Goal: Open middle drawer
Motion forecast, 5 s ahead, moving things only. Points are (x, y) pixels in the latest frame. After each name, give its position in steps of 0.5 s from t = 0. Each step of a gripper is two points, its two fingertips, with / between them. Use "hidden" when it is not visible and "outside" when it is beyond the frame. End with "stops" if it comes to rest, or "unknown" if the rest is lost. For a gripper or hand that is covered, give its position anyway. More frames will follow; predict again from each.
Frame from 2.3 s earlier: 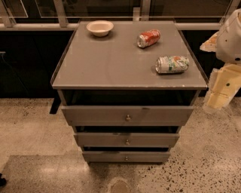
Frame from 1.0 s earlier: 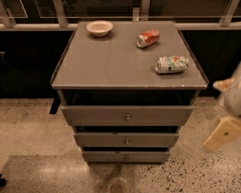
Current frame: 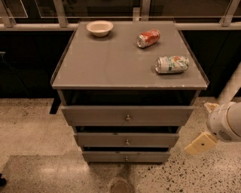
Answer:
robot gripper: (185, 152)/(205, 104) (177, 164)/(202, 120) (168, 176)/(200, 136) (161, 173)/(190, 140) (156, 171)/(182, 142) (161, 161)/(171, 149) (163, 155)/(165, 153) (159, 152)/(161, 149) (155, 147)/(157, 144) (155, 143)/(157, 141) (155, 140)/(158, 138)

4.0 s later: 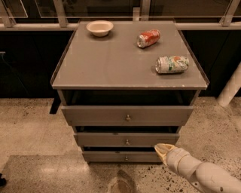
robot gripper: (155, 147)/(157, 144) (155, 143)/(157, 141) (155, 140)/(158, 138) (156, 136)/(159, 134) (156, 134)/(159, 133) (153, 132)/(156, 130) (150, 126)/(154, 125) (149, 125)/(153, 124) (148, 125)/(152, 124) (148, 126)/(152, 125) (148, 127)/(152, 126)

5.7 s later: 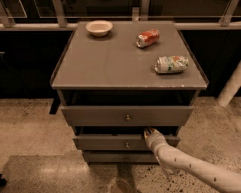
gray drawer with brass knob: (126, 139) (126, 140) (126, 141) (126, 142) (127, 142) (127, 142) (127, 142) (127, 142) (127, 143) (127, 145) (126, 148)
robot gripper: (145, 129)/(149, 128) (146, 130)/(149, 128) (146, 132)/(150, 130) (147, 134)/(150, 132) (149, 136)/(151, 134) (145, 133)/(146, 131) (142, 133)/(143, 132) (139, 135)/(140, 133) (138, 138)/(139, 136) (137, 141)/(138, 139) (136, 145)/(138, 143)

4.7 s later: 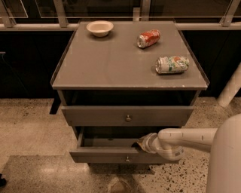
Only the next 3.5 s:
gray drawer with brass knob: (127, 146) (126, 149) (126, 152) (126, 154) stops
robot gripper: (136, 142)/(138, 141) (136, 147)/(138, 145) (136, 151)/(138, 149) (137, 154)/(139, 152) (139, 153)/(142, 150) (143, 145)/(147, 143) (141, 146)/(150, 139) (134, 153)/(156, 137)

